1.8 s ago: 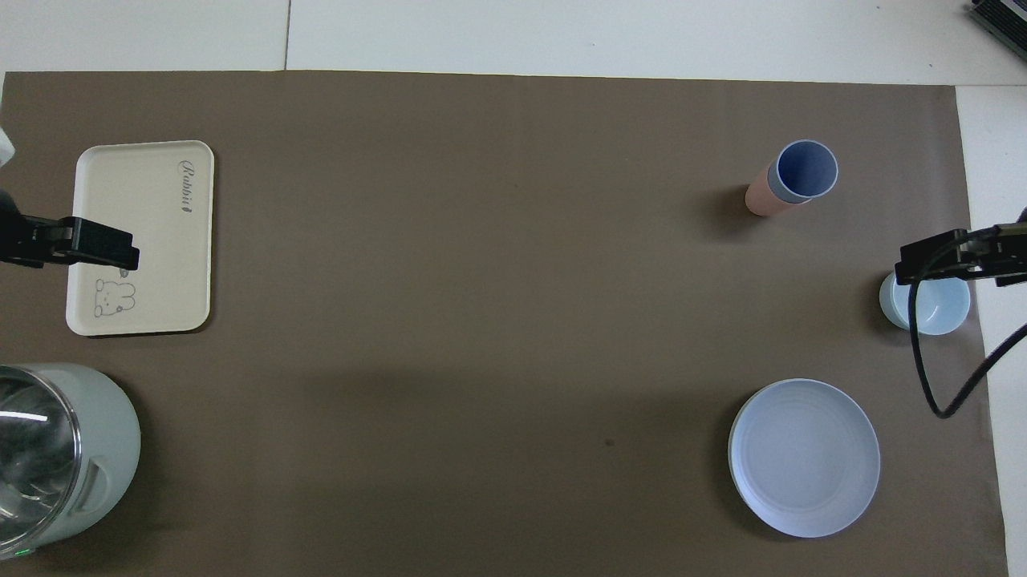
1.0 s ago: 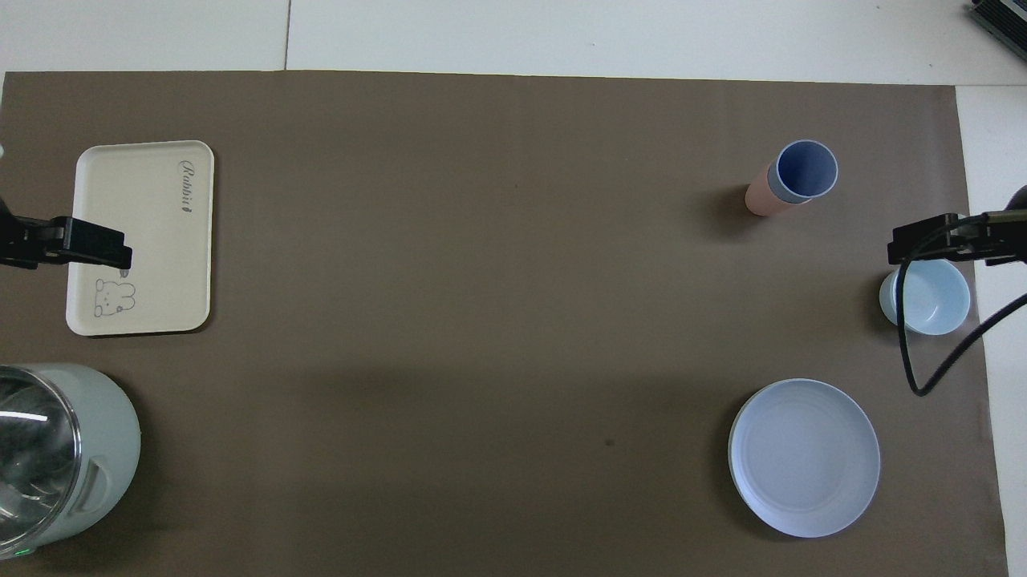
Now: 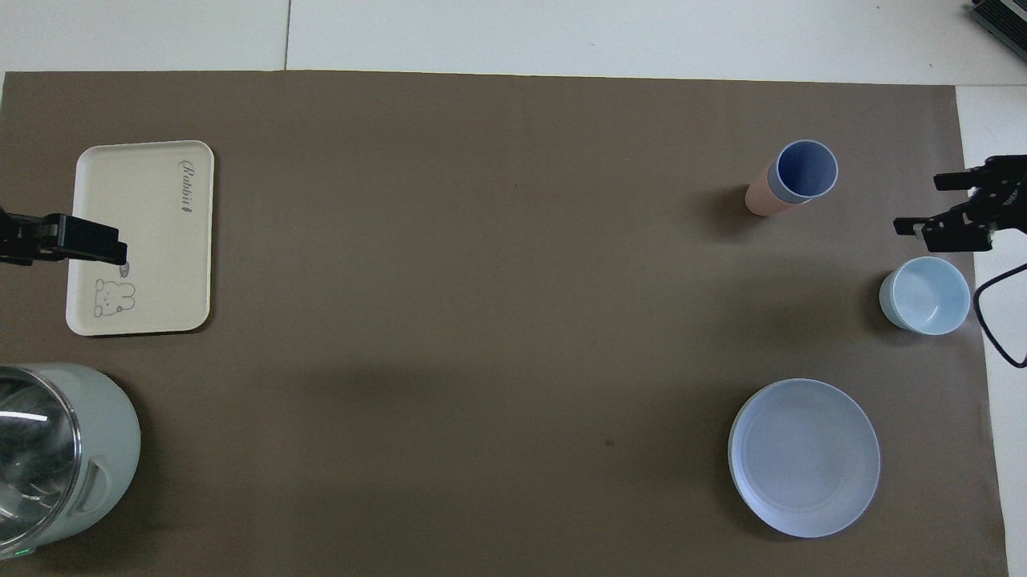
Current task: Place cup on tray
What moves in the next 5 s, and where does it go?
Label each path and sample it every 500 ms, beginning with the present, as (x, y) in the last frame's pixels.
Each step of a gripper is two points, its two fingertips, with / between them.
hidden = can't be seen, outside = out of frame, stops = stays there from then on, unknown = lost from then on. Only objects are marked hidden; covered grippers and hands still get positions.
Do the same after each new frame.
blue cup: (794, 176) (794, 176) (794, 176) (794, 176) (794, 176) (793, 175) (793, 175) (782, 158) (722, 145) (642, 162) (578, 183)
pink cup: (780, 186) (780, 186) (780, 186) (780, 186) (780, 186) (779, 185) (778, 184) (770, 169) (720, 155) (651, 170) (594, 188)
robot's left gripper: (117, 253)/(28, 255) (117, 252)/(28, 253) (117, 247)/(28, 248) (117, 245)/(28, 247) (120, 243)/(31, 245) (116, 243)/(27, 245) (115, 244)/(26, 245) (124, 244)/(36, 244) (164, 238)/(77, 234) (324, 245)/(254, 252) (471, 201)/(421, 224)
robot's right gripper: (938, 182)/(899, 223) (861, 183)/(839, 228) (826, 171)/(804, 217) (825, 168)/(800, 214) (804, 164)/(777, 207) (792, 158)/(764, 201) (786, 157)/(758, 201) (773, 150)/(748, 187) (737, 124)/(711, 171) (653, 160)/(630, 211) (588, 175)/(563, 230)

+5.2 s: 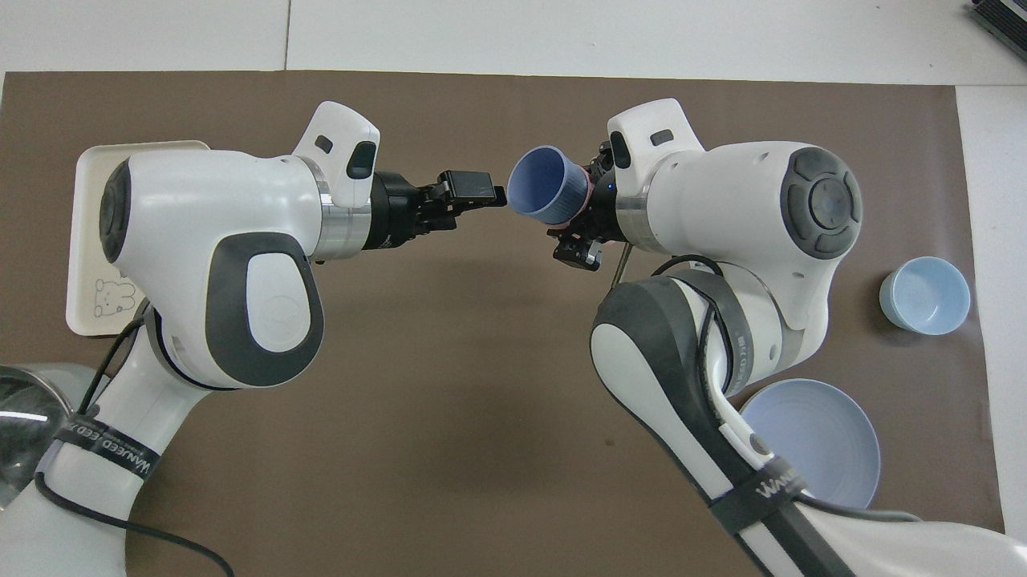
blue cup: (554, 188) (553, 185) (551, 186) (549, 186) (526, 176) (451, 149) (366, 130) (254, 129) (162, 134) (113, 160) (106, 180)
pink cup: (571, 192) (571, 190) (569, 192) (567, 192) (573, 190) (587, 186) (619, 174) (702, 139) (751, 145) (765, 176) (764, 185)
robot's left gripper: (500, 193)/(453, 217) (508, 169)/(468, 195) (535, 177)/(499, 199) (538, 191)/(525, 198) (531, 191)/(527, 193) (476, 155)/(472, 157) (336, 130)/(332, 132) (193, 130)/(188, 132) (115, 142)/(110, 143) (83, 159)/(79, 160) (79, 183)/(75, 183)
robot's right gripper: (581, 174)/(557, 229) (582, 170)/(558, 225) (576, 173)/(552, 228) (578, 172)/(554, 227) (579, 171)/(555, 226) (581, 173)/(556, 228) (639, 139)/(609, 191) (732, 105)/(699, 149) (758, 132)/(729, 171) (767, 155)/(739, 193) (765, 162)/(737, 202)

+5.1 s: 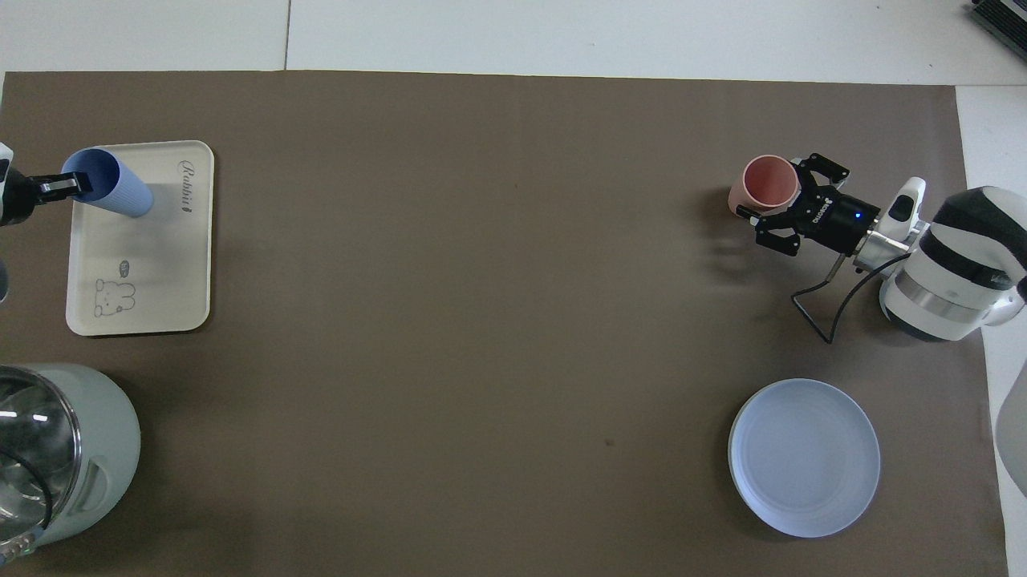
robot's left gripper: (81, 184)/(77, 184) (91, 190)/(87, 192) (101, 185)/(78, 192) (107, 158)/(56, 170) (190, 174)/(119, 164) (163, 197)/(78, 177) (68, 226)/outside (83, 217)/outside (88, 191)/outside (110, 187)/(18, 177) (126, 200)/(33, 192)
robot's right gripper: (768, 161)/(737, 205) (769, 151)/(736, 197) (811, 106)/(769, 155) (819, 134)/(772, 179) (860, 167)/(796, 198) (894, 232)/(815, 235) (994, 276)/(900, 263) (1013, 300)/(920, 286) (1009, 295)/(916, 285) stops

